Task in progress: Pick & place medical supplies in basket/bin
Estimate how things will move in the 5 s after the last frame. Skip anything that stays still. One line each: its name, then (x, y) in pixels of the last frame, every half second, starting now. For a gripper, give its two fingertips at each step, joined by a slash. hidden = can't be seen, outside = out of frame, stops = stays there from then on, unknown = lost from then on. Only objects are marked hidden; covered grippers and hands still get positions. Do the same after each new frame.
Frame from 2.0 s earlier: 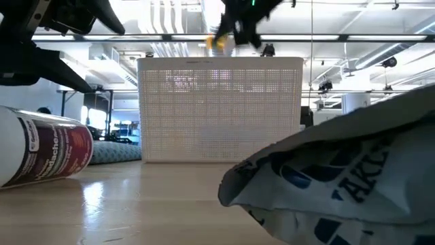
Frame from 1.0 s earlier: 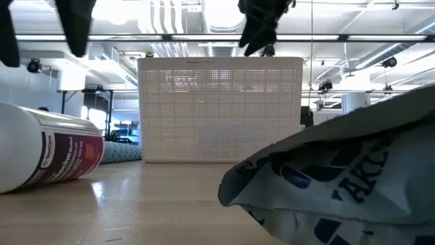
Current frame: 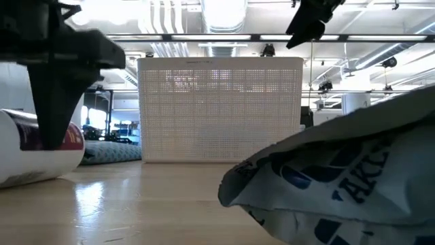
white pill bottle with maroon label: (33, 148) (42, 122) (188, 1) hidden hidden hidden hidden hidden hidden hidden hidden
white pouch with blue logos: (350, 176) (350, 176) (350, 176) (350, 176) (350, 176) (350, 176) (350, 176) (349, 179) (347, 189) stops
robot's left gripper: outside/(53, 147) (12, 139)/(71, 134) (187, 3)/outside (182, 44)/(204, 35) (201, 12)/outside outside outside (113, 22)/outside (107, 42)/outside (105, 42)/outside (127, 41)/outside
robot's right gripper: (286, 36)/(286, 48) (291, 22)/(287, 36) (316, 18)/(311, 30) (346, 38)/(341, 51) (341, 54)/(332, 70) (355, 68)/(340, 91) (412, 106)/(400, 126) (400, 143)/(391, 160) (362, 176)/(359, 177) (299, 131)/(309, 130) (340, 124)/(338, 129)

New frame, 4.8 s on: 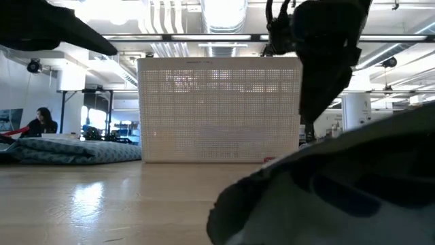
red Tylenol box: (298, 162) (298, 162) (298, 162) (295, 162) (290, 162) (284, 155) (279, 148) (285, 144) (299, 144) (302, 144) hidden
robot's left gripper: (114, 45)/outside (171, 59)/outside (209, 127)/(253, 75) (267, 146)/(302, 103) (256, 160)/(290, 122) (259, 157)/(290, 120) (261, 153)/(289, 116) (264, 155)/(292, 117) (266, 157)/(296, 117) (267, 158)/(298, 118) (272, 150)/(303, 109)
robot's right gripper: (302, 116)/(308, 123) (374, 122)/(366, 130) (355, 152)/(356, 163) (322, 158)/(333, 178) (324, 146)/(330, 171) (314, 145)/(323, 169) (299, 120)/(304, 148) (288, 93)/(293, 122) (295, 115)/(300, 138) (305, 106)/(311, 134) (320, 64)/(321, 100)

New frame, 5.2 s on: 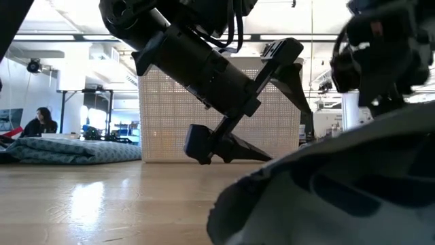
red Tylenol box: hidden hidden (306, 158) (308, 138) (306, 137) (292, 125) (219, 13) (239, 14) hidden hidden hidden
robot's left gripper: (272, 150)/(303, 109) (277, 153)/(312, 104) (273, 158)/(308, 109) (274, 160)/(312, 110) (274, 159)/(316, 106) (267, 140)/(315, 68) (231, 114)/(283, 12) (168, 50)/outside (68, 15)/outside (122, 18)/outside outside
robot's right gripper: (362, 106)/(373, 135) (334, 160)/(356, 184) (305, 133)/(321, 158) (293, 112)/(302, 141) (288, 133)/(298, 156) (275, 123)/(276, 125) (212, 11)/(213, 13) (229, 4)/(233, 9) outside outside outside

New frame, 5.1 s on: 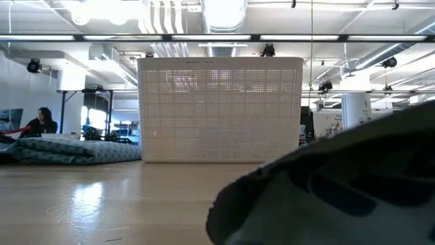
white pouch with blue logos: (347, 191) (333, 175) (290, 131) (239, 92) (241, 20) (232, 19) hidden hidden hidden hidden hidden
robot's left gripper: outside outside outside outside outside (135, 27)/outside (146, 11)/outside (142, 10)/outside (123, 5)/outside outside outside
robot's right gripper: outside outside (397, 167)/(368, 154) (270, 52)/(270, 52) outside (221, 4)/(221, 4) (222, 73)/(222, 73) (226, 76)/(226, 76) (216, 51)/(222, 55) outside outside

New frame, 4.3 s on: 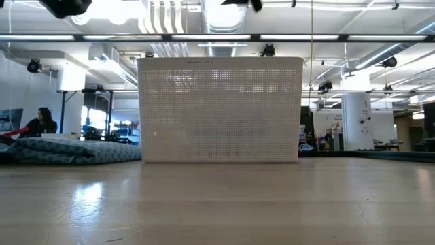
robot's left gripper: outside outside outside outside (69, 1)/outside outside (79, 6)/outside (78, 25)/outside (108, 38)/outside (112, 64)/(95, 24) (114, 80)/(101, 44)
robot's right gripper: outside/(216, 8) outside outside outside outside outside outside/(312, 23) (319, 18)/(308, 39) stops

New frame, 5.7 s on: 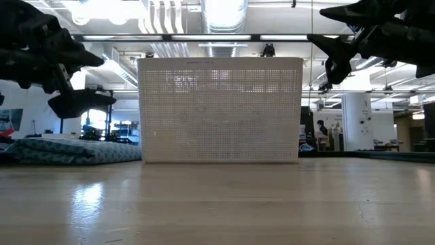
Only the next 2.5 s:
robot's left gripper: (113, 107)/(106, 76) (110, 121)/(105, 94) (108, 129)/(104, 103) stops

